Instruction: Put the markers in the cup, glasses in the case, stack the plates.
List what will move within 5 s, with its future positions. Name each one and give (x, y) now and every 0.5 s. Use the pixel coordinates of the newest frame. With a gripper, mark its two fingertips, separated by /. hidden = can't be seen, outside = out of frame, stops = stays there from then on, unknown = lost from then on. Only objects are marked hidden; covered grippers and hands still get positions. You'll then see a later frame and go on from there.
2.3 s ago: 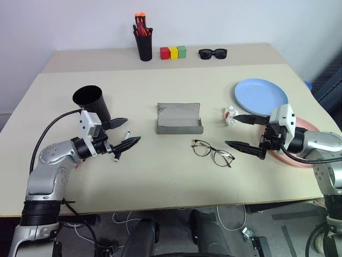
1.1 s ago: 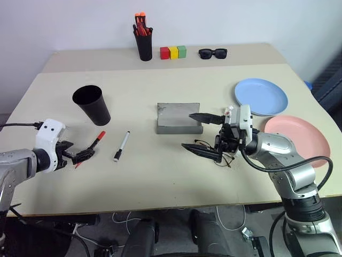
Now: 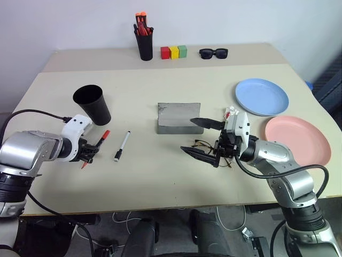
red marker: (96, 149) (105, 87) (94, 47) (82, 69) (99, 106) (99, 106) (99, 106) (99, 106) (99, 106) hidden (99, 106)
white marker with black cap: (122, 147) (122, 147) (122, 147) (122, 147) (122, 147) (122, 147) (122, 147) (122, 146) (122, 146) (129, 98) (92, 44)
left gripper: (94, 147)/(99, 149) (104, 89)/(109, 92) (94, 51)/(99, 53) (71, 62)/(84, 64) (65, 73)/(90, 78) (97, 86)/(123, 93) (111, 126)/(134, 131) (116, 144)/(133, 148) (117, 147)/(125, 150) (125, 105)/(130, 107) (91, 55)/(96, 56)
right gripper: (190, 120)/(180, 147) (193, 115)/(183, 142) (196, 112)/(186, 139) (195, 111)/(185, 137) (196, 110)/(185, 137) (196, 111)/(185, 137) (195, 111)/(185, 137) (195, 112)/(185, 138) (195, 112)/(185, 138) (196, 112)/(185, 137) (196, 110)/(186, 134)

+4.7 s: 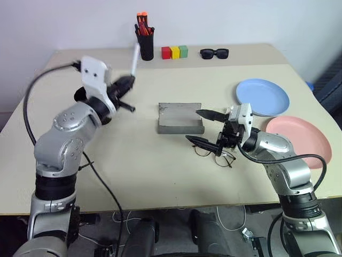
white marker with black cap: (134, 66) (64, 29) (65, 64) hidden hidden hidden hidden hidden hidden hidden hidden
gray glasses case: (180, 119) (180, 119) (180, 119) (180, 119) (180, 119) (180, 119) (182, 122) (159, 127) (157, 130) stops
left gripper: (131, 76)/(135, 78) (65, 41)/(71, 42) (66, 72)/(71, 73) (88, 77)/(102, 85) (115, 81)/(135, 96) (183, 113)/(192, 132) (185, 130)/(188, 138) (158, 137)/(161, 142) (162, 134)/(165, 151) (150, 119)/(156, 139) (150, 119)/(154, 146)
right gripper: (196, 111)/(185, 136) (196, 109)/(186, 133) (196, 109)/(186, 133) (197, 107)/(187, 131) (199, 106)/(188, 129) (211, 117)/(200, 138) (220, 115)/(206, 135) (217, 114)/(204, 135) (215, 115)/(202, 137) (216, 130)/(206, 152) (216, 142)/(212, 157)

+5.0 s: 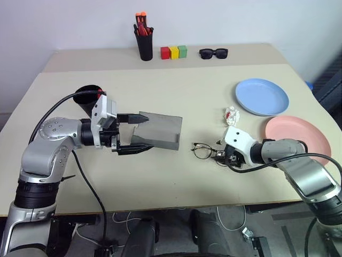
gray glasses case: (157, 131) (157, 131) (157, 131) (155, 131) (155, 131) (155, 134) (155, 137) (157, 137) (157, 137) (154, 141) (154, 149)
round thin-framed eyeglasses: (213, 155) (214, 152) (176, 108) (156, 123) (154, 132) (156, 138) (157, 142) (157, 142) (157, 142) (157, 146) hidden
left gripper: (150, 119)/(154, 146) (148, 122)/(153, 148) (139, 124)/(148, 148) (137, 125)/(146, 149) (136, 127)/(145, 152) (136, 126)/(144, 150) (135, 124)/(143, 148) (142, 91)/(148, 96) (156, 105)/(158, 108) (154, 118)/(157, 122) (152, 135)/(155, 138)
right gripper: (216, 142)/(212, 157) (215, 145)/(213, 148) (180, 102)/(177, 105) (158, 116)/(155, 119) (156, 126)/(153, 129) (160, 125)/(152, 135) (167, 119)/(157, 135) (185, 127)/(180, 148) (178, 134)/(171, 158) (177, 131)/(169, 155) (180, 128)/(172, 151)

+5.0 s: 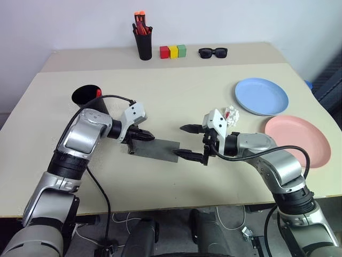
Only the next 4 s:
red marker: (99, 106) hidden hidden hidden hidden hidden hidden hidden (92, 107)
pink plate: (297, 141) (297, 141) (297, 141) (295, 125) (287, 82) (264, 92) (259, 94) stops
crumpled paper ball: (231, 116) (231, 116) (231, 116) (230, 116) (228, 115) (228, 115) (228, 115) (225, 112) (247, 101)
left gripper: (152, 135)/(155, 138) (152, 122)/(155, 133) (151, 109)/(155, 128) (149, 104)/(153, 126) (148, 104)/(153, 126) (147, 104)/(156, 126) (151, 99)/(160, 121) (147, 104)/(156, 125) (147, 104)/(156, 125)
right gripper: (180, 128)/(172, 151) (219, 134)/(208, 151) (259, 139)/(244, 152) (273, 127)/(266, 134) (263, 88)/(260, 94) (245, 92)/(239, 98) (230, 104)/(214, 114) (227, 109)/(219, 114) (245, 94)/(235, 100)

